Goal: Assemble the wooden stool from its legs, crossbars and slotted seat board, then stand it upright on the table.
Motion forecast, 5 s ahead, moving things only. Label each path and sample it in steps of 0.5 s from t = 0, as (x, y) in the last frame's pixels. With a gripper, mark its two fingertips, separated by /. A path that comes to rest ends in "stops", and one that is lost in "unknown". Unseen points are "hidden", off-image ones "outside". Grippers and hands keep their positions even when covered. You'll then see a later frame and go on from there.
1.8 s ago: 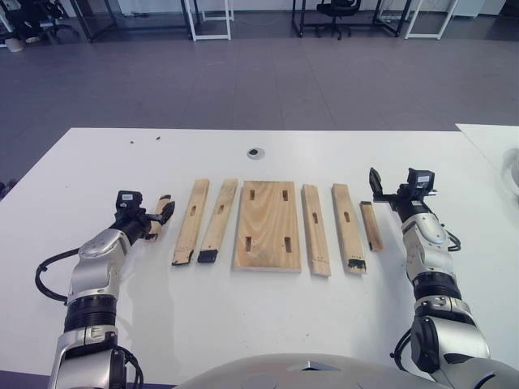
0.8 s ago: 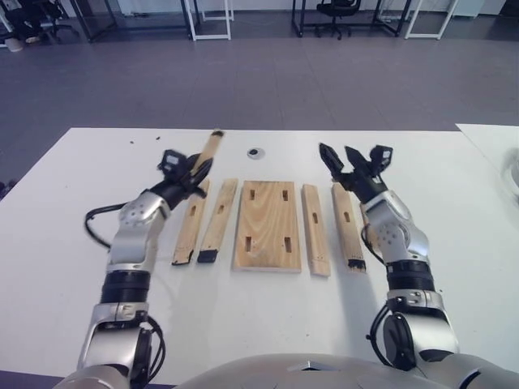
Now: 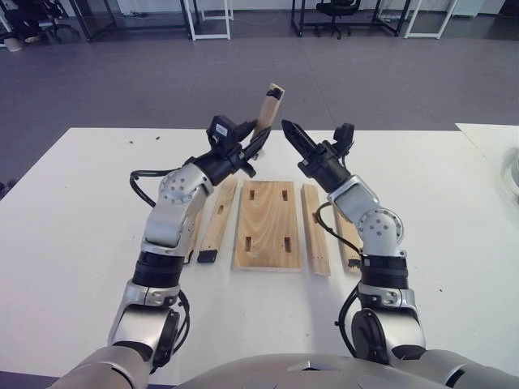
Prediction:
short wooden crossbar: (266, 116) (277, 135) (302, 164) (327, 192) (335, 201) (332, 198) (332, 196) (333, 194) (300, 156) (289, 160) (264, 178)
slotted wooden leg: (315, 230) (315, 230) (316, 230) (316, 230) (322, 229) (329, 226) (330, 224) (329, 222) (287, 177) (272, 177) (238, 191)
black-tipped slotted wooden leg: (348, 228) (348, 228) (348, 228) (348, 228) (350, 228) (354, 228) (357, 227) stops
left gripper: (257, 120)/(271, 127) (269, 133)/(281, 143) (252, 138)/(267, 149) (234, 144)/(254, 155) (224, 145)/(245, 156) (221, 141)/(243, 152) (222, 139)/(244, 150) (223, 140)/(246, 150) (242, 137)/(252, 135) (245, 143)/(252, 139) (217, 164)/(221, 159)
right gripper: (282, 120)/(294, 123) (280, 122)/(290, 126) (307, 150)/(317, 153) (334, 177)/(344, 180) (335, 186)/(346, 187) (322, 194)/(339, 192) (320, 208)/(339, 204) (320, 223)/(340, 218) (285, 186)/(300, 173) (274, 195)/(290, 177) (286, 212)/(302, 192)

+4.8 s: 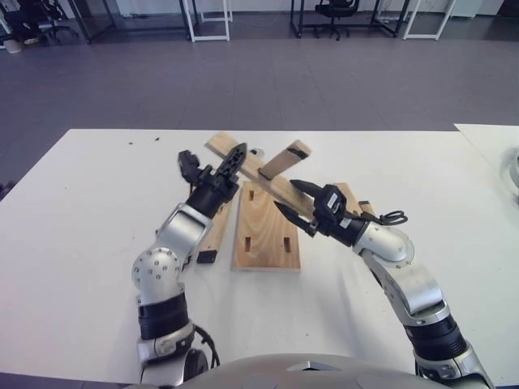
slotted wooden seat board: (267, 226) (267, 226) (267, 224) (268, 222) (268, 223) (268, 224) (274, 223) (280, 223) (285, 223) stops
short wooden crossbar: (285, 160) (232, 204) (242, 205) (252, 207) (257, 210) (263, 213) (274, 214) (285, 214) (294, 215) stops
slotted wooden leg: (266, 178) (196, 211) (203, 207) (210, 203) (215, 202) (221, 201) (231, 204) (241, 206) (249, 208) stops
black-tipped slotted wooden leg: (218, 220) (218, 220) (218, 220) (218, 220) (218, 220) (218, 220) (218, 220) (218, 220) (220, 218) (238, 190) (282, 105)
left gripper: (241, 148)/(246, 143) (180, 188)/(184, 182) (188, 184)/(196, 180) (196, 182)/(208, 178) (203, 182)/(217, 179) (209, 183)/(226, 180) (207, 194)/(229, 193) (206, 205)/(231, 207) (206, 214)/(233, 218) (221, 199)/(240, 205) (251, 122)/(272, 136)
right gripper: (274, 201)/(289, 180) (305, 228)/(322, 211) (302, 233)/(318, 216) (299, 237)/(315, 219) (297, 233)/(313, 215) (295, 229)/(311, 211) (315, 213)/(335, 198) (335, 196)/(358, 185) (348, 182)/(374, 175) (335, 159)/(358, 156) (314, 54)/(327, 59)

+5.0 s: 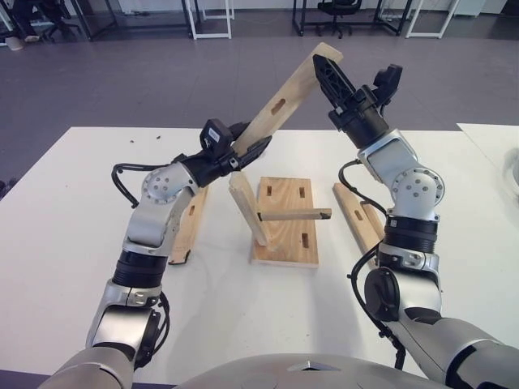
slotted wooden seat board: (285, 223) (285, 223) (283, 224) (289, 221) (302, 217) (307, 215) (302, 213) (294, 213) (271, 225) (265, 233) (277, 238)
short wooden crossbar: (294, 215) (294, 215) (292, 215) (301, 212) (324, 206) (329, 206) (317, 205) (301, 205) (255, 214) (234, 212) (237, 191)
slotted wooden leg: (249, 208) (249, 208) (247, 209) (257, 207) (283, 207) (290, 203) (278, 198) (261, 194) (219, 193) (211, 186) (247, 162)
black-tipped slotted wooden leg: (282, 105) (290, 116) (371, 220) (374, 215) (364, 196) (369, 195) (359, 197) (344, 201) (290, 222) (256, 227) (217, 209)
left gripper: (251, 122)/(272, 136) (259, 125)/(276, 143) (213, 203)/(238, 223) (226, 218)/(254, 235) (251, 203)/(281, 220) (257, 201)/(285, 215) (237, 192)/(269, 206) (221, 208)/(247, 229) (205, 232)/(223, 261) (210, 220)/(222, 251) (191, 170)/(203, 200)
right gripper: (314, 54)/(327, 59) (311, 64)/(323, 69) (401, 189)/(409, 195) (399, 182)/(408, 187) (367, 160)/(384, 164) (350, 191)/(384, 190) (341, 213)/(365, 204) (330, 222)/(349, 204) (323, 201)/(339, 184) (313, 201)/(325, 187) (335, 203)/(345, 184)

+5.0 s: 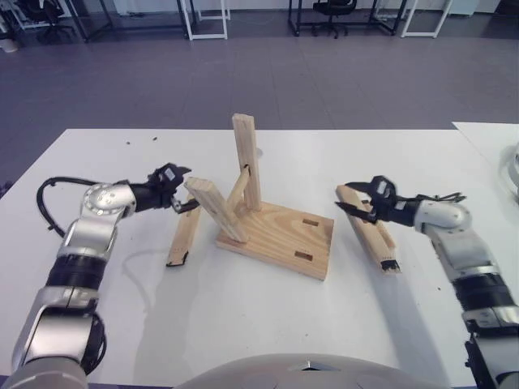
short wooden crossbar: (237, 191) (269, 172) (277, 171) (278, 171) (279, 172) (264, 171) stops
short wooden crossbar: (379, 226) (379, 226) (379, 226) (379, 226) (379, 225) (315, 152) (292, 148) (221, 173) (165, 193) (169, 191) (170, 198)
slotted wooden leg: (247, 162) (302, 163) (311, 165) (311, 165) (312, 165) (296, 162) stops
black-tipped slotted wooden leg: (217, 209) (234, 167) (244, 165) (245, 166) (246, 166) (230, 168) stops
left gripper: (191, 170)/(203, 200) (228, 185)/(242, 212) (230, 217)/(243, 249) (228, 211)/(245, 240) (225, 205)/(246, 231) (263, 118)/(275, 113) (256, 101)/(274, 103) (193, 141)/(207, 143) (143, 172)/(155, 174) (145, 171)/(157, 172) (146, 179)/(157, 180)
right gripper: (335, 203)/(345, 184) (300, 222)/(305, 203) (379, 206)/(400, 203) (375, 216)/(393, 214) (371, 227)/(386, 224) (307, 159)/(323, 146) (279, 151)/(294, 135) (298, 178)/(315, 162) (313, 201)/(331, 186) (310, 209)/(326, 193) (307, 210)/(323, 194)

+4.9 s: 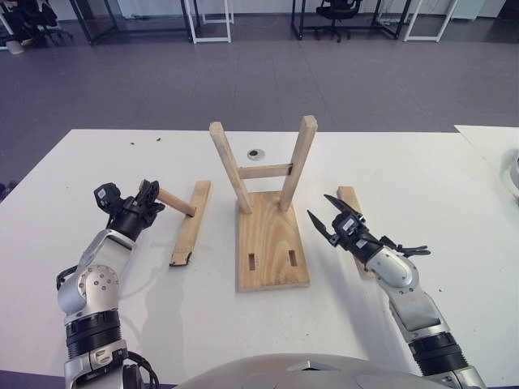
slotted wooden seat board: (271, 241) (269, 241) (270, 241) (270, 241) (271, 241) (271, 241) (271, 241) (271, 241) (271, 241) (280, 234) (290, 228)
short wooden crossbar: (264, 171) (263, 173) (264, 172) (264, 171) (265, 171) (265, 171) (265, 171) (265, 171) (264, 172) (271, 167) (278, 162)
short wooden crossbar: (170, 199) (167, 194) (168, 193) (168, 192) (175, 167) (209, 45) (241, 18) (292, 163) (331, 214) (322, 215) (313, 215)
slotted wooden leg: (298, 163) (295, 165) (296, 164) (297, 163) (298, 163) (298, 163) (298, 163) (298, 163) (298, 164) (302, 158) (307, 152)
black-tipped slotted wooden leg: (230, 167) (230, 169) (230, 169) (231, 168) (231, 167) (231, 167) (231, 167) (231, 167) (231, 169) (239, 166) (247, 163)
slotted wooden leg: (191, 224) (184, 221) (181, 220) (179, 219) (184, 195) (219, 82) (253, 60) (316, 173) (361, 229) (356, 216) (352, 204)
left gripper: (145, 180)/(157, 181) (150, 174)/(161, 177) (153, 193)/(167, 197) (156, 212)/(173, 217) (163, 207)/(185, 213) (185, 102)/(215, 117) (212, 82)/(242, 103) (248, 153)/(267, 182) (208, 182)/(238, 208) (207, 176)/(238, 200) (206, 169)/(238, 192)
right gripper: (307, 210)/(324, 194) (307, 211)/(323, 194) (303, 211)/(319, 194) (299, 211)/(315, 194) (296, 184)/(312, 169) (294, 46)/(312, 42) (300, 0)/(315, 0) (343, 128)/(354, 133) (382, 193)/(392, 198) (366, 182)/(378, 185) (350, 171)/(364, 171)

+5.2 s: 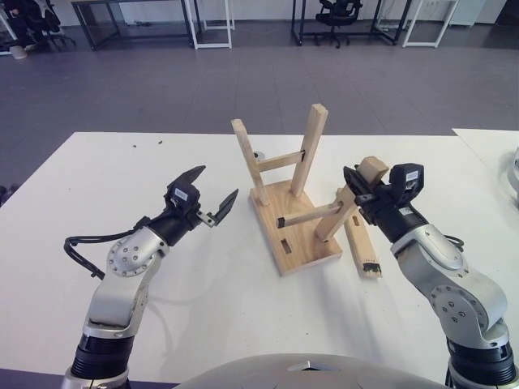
slotted wooden seat board: (294, 225) (294, 225) (294, 225) (294, 225) (294, 225) (294, 225) (294, 225) (294, 225) (277, 222) (267, 220) (271, 220)
short wooden crossbar: (310, 216) (310, 215) (310, 214) (309, 214) (310, 214) (309, 214) (308, 214) (308, 214) (279, 212) (262, 209) (266, 206)
black-tipped slotted wooden leg: (251, 162) (251, 161) (251, 160) (249, 160) (251, 159) (250, 159) (249, 159) (249, 159) (243, 154) (242, 149) (248, 148)
slotted wooden leg: (350, 199) (351, 198) (351, 197) (351, 197) (353, 197) (352, 197) (351, 196) (351, 197) (322, 202) (305, 206) (308, 207)
black-tipped slotted wooden leg: (360, 232) (362, 231) (363, 231) (404, 125) (321, 20) (269, 39) (218, 57) (202, 150) (195, 212) (201, 208) (223, 197)
left gripper: (205, 166)/(238, 189) (207, 166)/(239, 189) (208, 166)/(240, 189) (213, 78)/(251, 94) (207, 0)/(230, 0) (185, 8)/(202, 5) (164, 16)/(174, 10) (169, 118)/(176, 112) (167, 191)/(171, 185) (177, 187)/(184, 182) (207, 173)/(220, 168)
right gripper: (344, 167)/(358, 166) (349, 203)/(368, 201) (354, 238)/(377, 235) (392, 146)/(419, 140) (310, 53)/(347, 19) (323, 43)/(366, 11) (335, 32)/(384, 3) (337, 148)/(368, 126) (311, 236)/(326, 217) (297, 238)/(311, 217) (300, 233)/(315, 212)

